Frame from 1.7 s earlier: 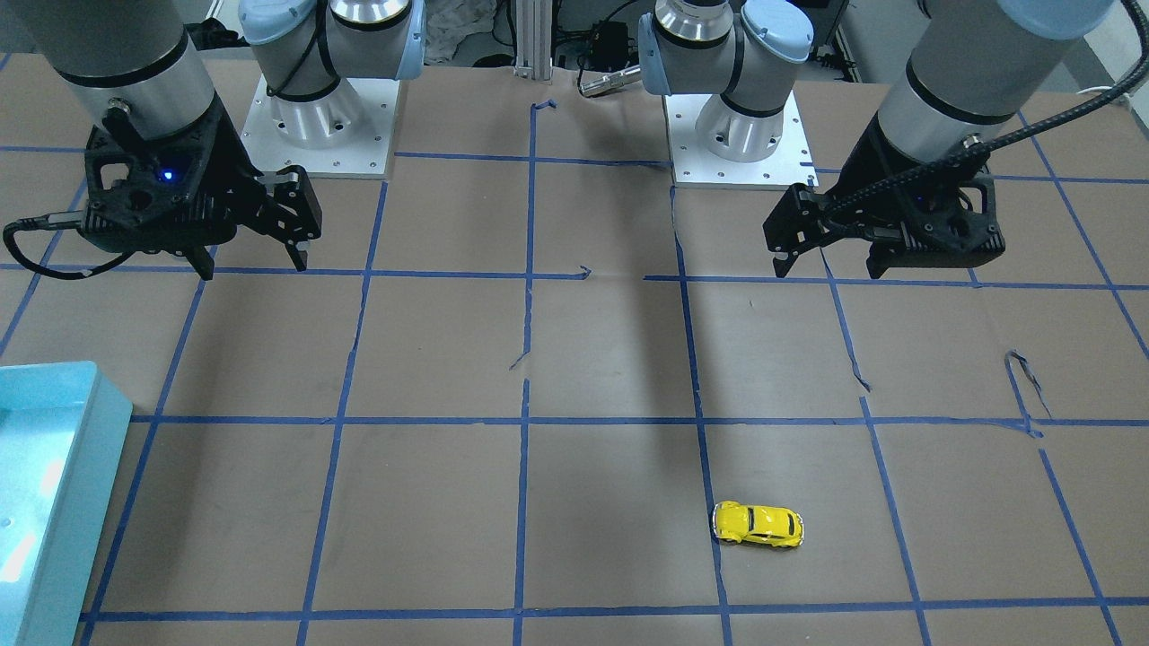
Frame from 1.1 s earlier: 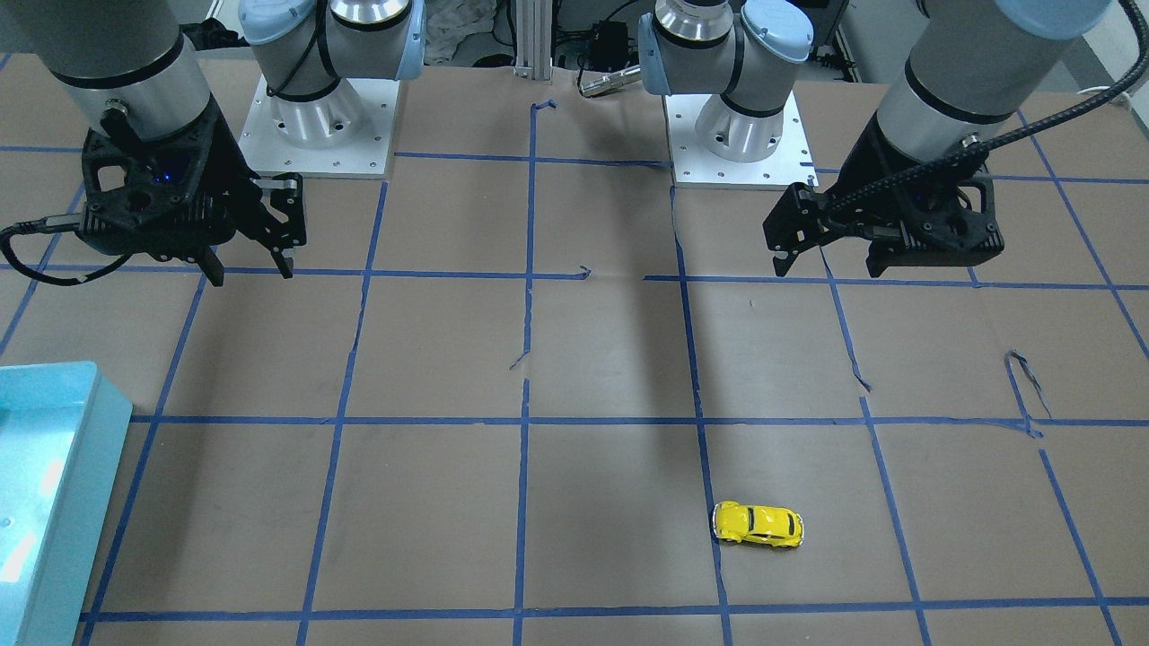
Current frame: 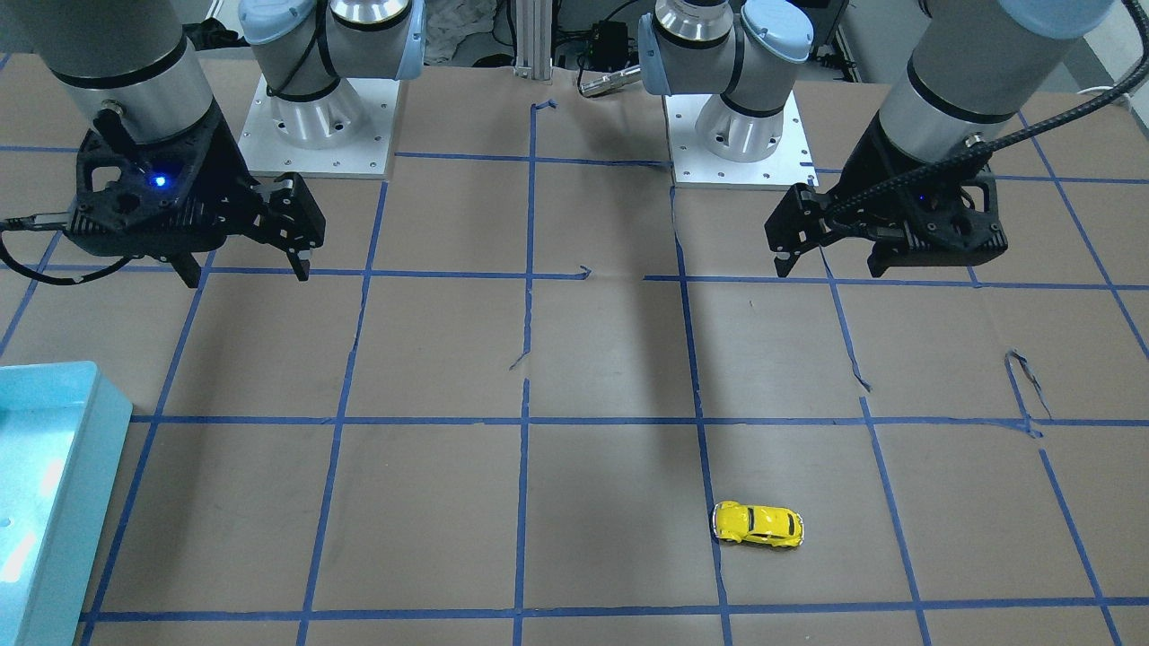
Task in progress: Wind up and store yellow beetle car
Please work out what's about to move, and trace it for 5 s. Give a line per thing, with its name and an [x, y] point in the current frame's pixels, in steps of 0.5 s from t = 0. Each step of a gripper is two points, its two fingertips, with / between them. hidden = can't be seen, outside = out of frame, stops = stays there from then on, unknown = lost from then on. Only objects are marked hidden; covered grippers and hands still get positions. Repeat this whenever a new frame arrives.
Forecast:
robot's left gripper: [864, 272]/[780, 273] [867, 272]/[783, 274] [869, 273]/[784, 274] [876, 278]/[793, 281] [893, 326]/[812, 336] [866, 367]/[809, 405] [832, 404]/[802, 462] [808, 454]/[804, 521] [784, 473]/[786, 540] [772, 480]/[773, 546] [770, 487]/[771, 552]
robot's right gripper: [301, 273]/[202, 279] [298, 276]/[201, 274] [290, 268]/[194, 261] [287, 265]/[191, 258] [281, 272]/[190, 266] [282, 278]/[199, 274] [278, 300]/[200, 297] [282, 302]/[197, 299] [289, 298]/[192, 294] [281, 300]/[197, 298] [275, 300]/[203, 299]

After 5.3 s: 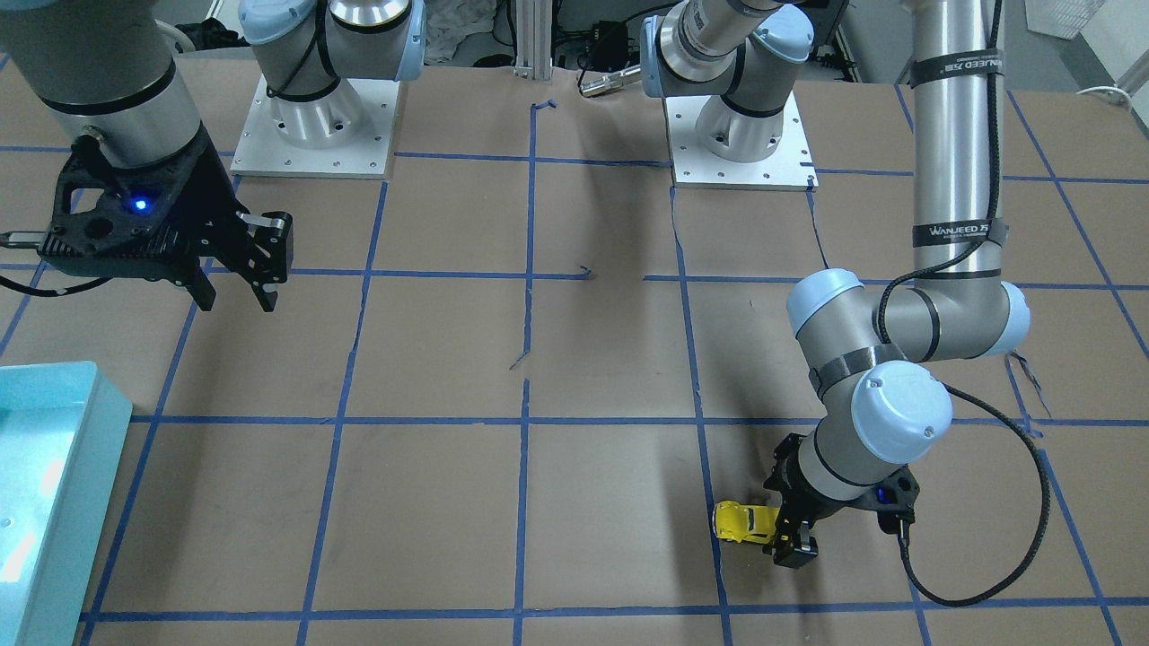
yellow beetle toy car: [758, 524] [740, 523] [723, 523] [702, 520] [678, 514] [688, 517] [707, 521] [727, 523] [751, 525] [776, 526] [800, 526]
robot's left gripper: [769, 490]/[769, 550] [765, 501]/[766, 542] [764, 511]/[766, 544] [686, 501]/[691, 534] [675, 497]/[680, 530] [696, 502]/[702, 534] [712, 503]/[718, 536] [734, 507]/[740, 540] [761, 510]/[768, 543] [779, 511]/[785, 544] [806, 513]/[812, 545]
robot's right gripper: [272, 303]/[211, 302] [272, 302]/[209, 301] [273, 301]/[207, 300] [278, 299]/[201, 298] [284, 297]/[194, 295] stops

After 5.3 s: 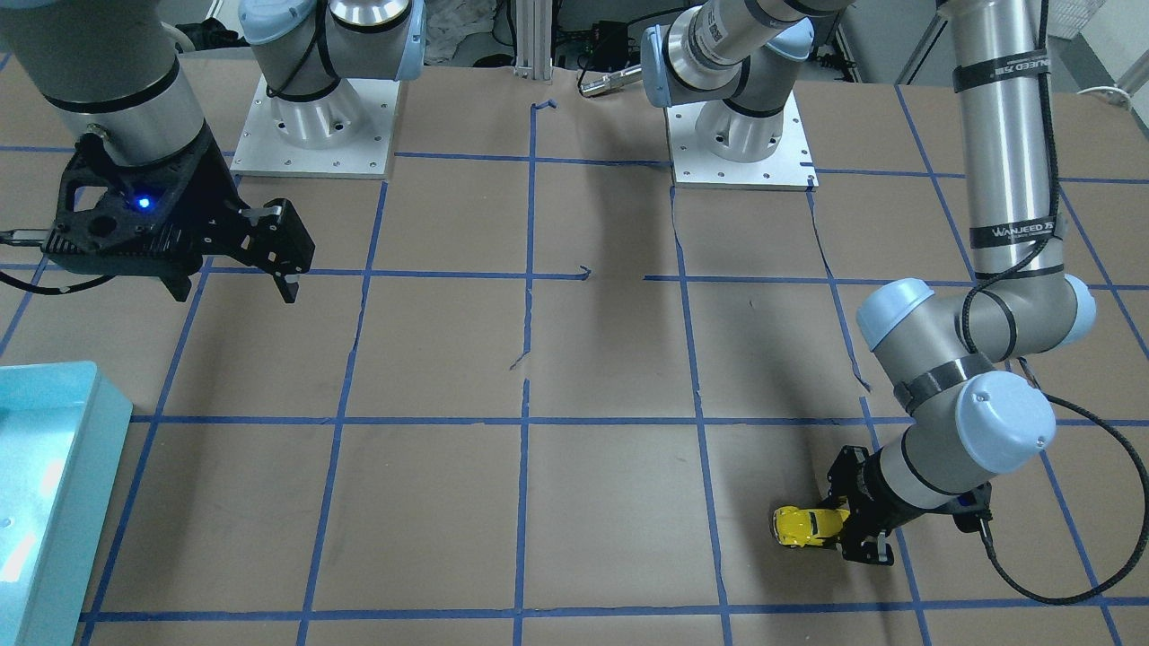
yellow beetle toy car: [815, 526] [807, 526] [799, 526] [703, 519] [481, 501] [253, 482] [179, 473] [169, 472] stops
robot's left gripper: [822, 512]/[828, 544] [830, 512]/[836, 544] [833, 511]/[840, 547] [840, 501]/[852, 559] [885, 490]/[877, 548] [966, 428]/[923, 484] [1011, 345]/[943, 392] [974, 290]/[888, 322] [923, 273]/[823, 272] [883, 260]/[790, 254] [877, 257]/[787, 251]
robot's right gripper: [289, 295]/[191, 293] [289, 295]/[191, 293] [289, 295]/[191, 293] [290, 294]/[191, 293] [291, 294]/[193, 293] [294, 293]/[197, 293] [297, 293]/[200, 297] [294, 323]/[208, 352] [232, 374]/[160, 428] [161, 390]/[120, 462] [153, 413]/[132, 483]

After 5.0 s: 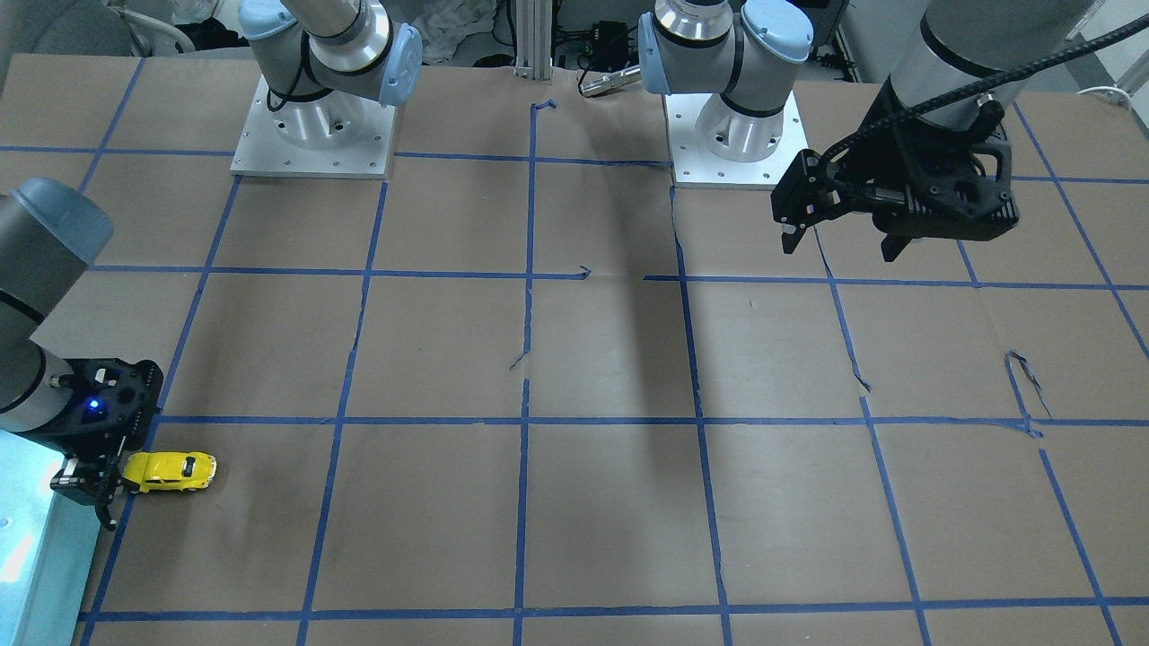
yellow beetle toy car: [169, 472] [169, 472] [161, 467] [138, 454] [109, 444] [28, 471] [2, 486] stops
robot's right gripper: [153, 414]/[133, 484] [164, 435]/[144, 503] [181, 451]/[169, 492] [180, 446]/[167, 480] [112, 423]/[95, 462] [5, 447]/outside outside [5, 474]/outside [9, 460]/outside outside [154, 328]/[84, 396]

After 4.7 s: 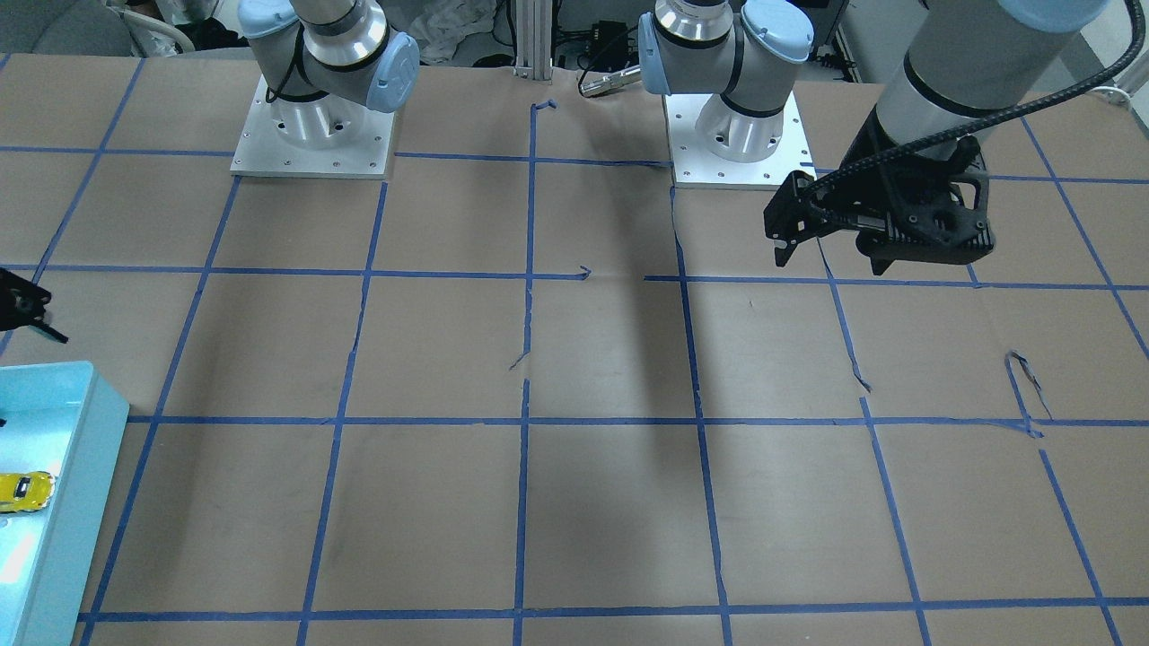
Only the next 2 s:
robot's right gripper: [53, 347]/outside [249, 314]/[169, 367] [335, 269]/[242, 289] [320, 260]/[223, 270] [313, 261]/[215, 270]

